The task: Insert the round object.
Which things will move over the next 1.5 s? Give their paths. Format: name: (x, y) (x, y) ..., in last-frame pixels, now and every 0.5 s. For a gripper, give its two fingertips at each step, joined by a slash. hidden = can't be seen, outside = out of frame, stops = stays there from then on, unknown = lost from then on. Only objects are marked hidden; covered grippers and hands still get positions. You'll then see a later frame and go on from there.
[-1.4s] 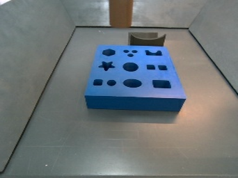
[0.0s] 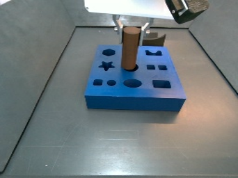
brown cylinder: (130, 48) (132, 53) (134, 59) (133, 62)
robot gripper: (121, 43)/(140, 45) (124, 49)/(142, 51) (125, 55)/(143, 57) (124, 59)/(142, 62)

